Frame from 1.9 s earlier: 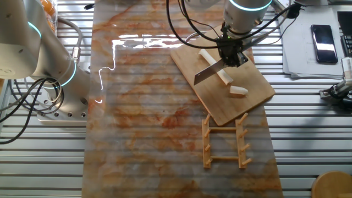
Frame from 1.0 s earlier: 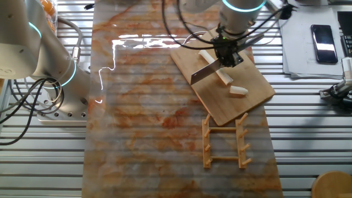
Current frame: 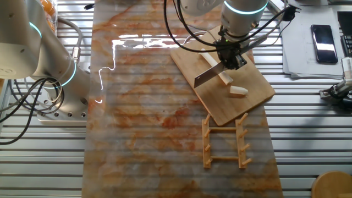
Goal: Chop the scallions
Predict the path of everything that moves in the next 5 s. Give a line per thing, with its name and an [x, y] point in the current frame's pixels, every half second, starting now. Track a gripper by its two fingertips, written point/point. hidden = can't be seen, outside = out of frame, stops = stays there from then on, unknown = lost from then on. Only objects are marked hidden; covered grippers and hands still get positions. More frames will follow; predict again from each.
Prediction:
steel cleaver knife: [225, 65] [225, 66] [226, 67] [227, 69] [227, 70] [227, 71] [229, 72] [232, 71] [232, 70] [223, 72] [226, 72]
gripper: [225, 67]/[225, 68] [225, 69]/[226, 69] [226, 70]/[226, 71] [227, 71]/[228, 71] [228, 73]/[228, 73] [228, 75]/[228, 75] [229, 75]/[229, 75] [234, 73]/[234, 74] [235, 72]/[235, 73] [224, 75]/[224, 75] [226, 75]/[227, 75]

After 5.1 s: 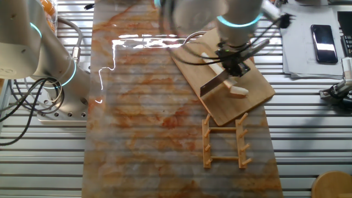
steel cleaver knife: [228, 71] [231, 70] [235, 68] [235, 67] [234, 67] [233, 67] [230, 67] [228, 67] [231, 67] [235, 66] [237, 66]
gripper: [232, 74]/[232, 75] [241, 70]/[241, 70] [239, 70]/[239, 71] [234, 72]/[235, 72] [237, 70]/[237, 70] [235, 70]/[235, 70] [229, 71]/[229, 71] [227, 72]/[227, 72] [227, 74]/[227, 74] [237, 71]/[238, 71] [239, 70]/[239, 70]

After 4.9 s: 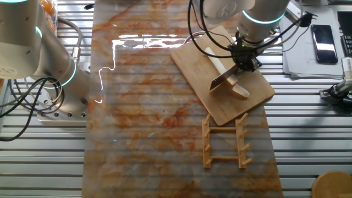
steel cleaver knife: [238, 65] [232, 68] [226, 71] [229, 72] [234, 70] [235, 69] [237, 70] [235, 64] [233, 58] [229, 55] [223, 54]
long white scallion stalk: [220, 65] [217, 67] [214, 68] [213, 67] [212, 65] stops
small stubby scallion piece: [232, 80] [228, 83] [222, 85] [224, 86] [225, 85] [226, 86] [228, 88] stops
gripper: [239, 70]/[239, 70] [236, 71]/[236, 71] [227, 75]/[227, 75] [227, 76]/[228, 76] [235, 73]/[235, 73] [236, 72]/[236, 72] [236, 72]/[236, 72] [237, 71]/[238, 72] [234, 63]/[235, 63] [233, 57]/[234, 58] [227, 57]/[227, 57]

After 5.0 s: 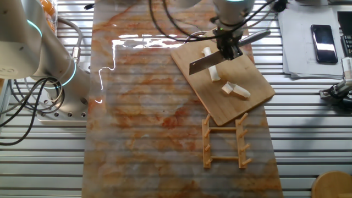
steel cleaver knife: [223, 54] [221, 54] [223, 52] [225, 50] [228, 48] [233, 44] [238, 40] [241, 38] [244, 35] [248, 36] [252, 40]
gripper: [225, 58]/[225, 58] [224, 57]/[224, 57] [229, 53]/[229, 53] [230, 52]/[230, 53] [228, 53]/[228, 53] [224, 52]/[224, 52] [239, 43]/[239, 44] [245, 41]/[245, 42] [247, 40]/[247, 40] [250, 41]/[250, 41] [255, 48]/[255, 48]

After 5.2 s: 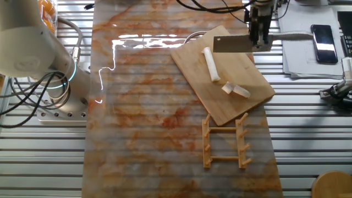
steel cleaver knife: [254, 42] [247, 58] [243, 70] [237, 76] [231, 77] [226, 77] [224, 77] [226, 75] [228, 73] [234, 71] [239, 69]
gripper: [255, 51]/[255, 51] [249, 67]/[249, 67] [246, 76]/[246, 76] [238, 82]/[238, 82] [235, 80]/[235, 81] [226, 83]/[226, 84] [227, 82]/[227, 82] [227, 80]/[227, 80] [230, 79]/[230, 79] [235, 76]/[235, 77] [241, 74]/[241, 74]

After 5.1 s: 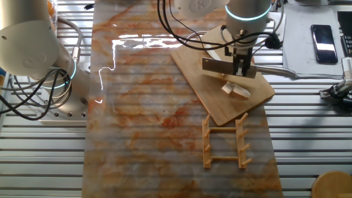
steel cleaver knife: [240, 68] [242, 65] [243, 64] [245, 57] [243, 44] [243, 29] [243, 19] [241, 20] [240, 20] [239, 21] [230, 21]
gripper: [242, 74]/[242, 74] [244, 70]/[244, 71] [245, 68]/[245, 68] [247, 61]/[247, 61] [244, 45]/[244, 45] [243, 31]/[243, 31] [241, 25]/[241, 25] [239, 25]/[239, 25] [239, 26]/[239, 26] [239, 27]/[239, 27] [227, 26]/[228, 26]

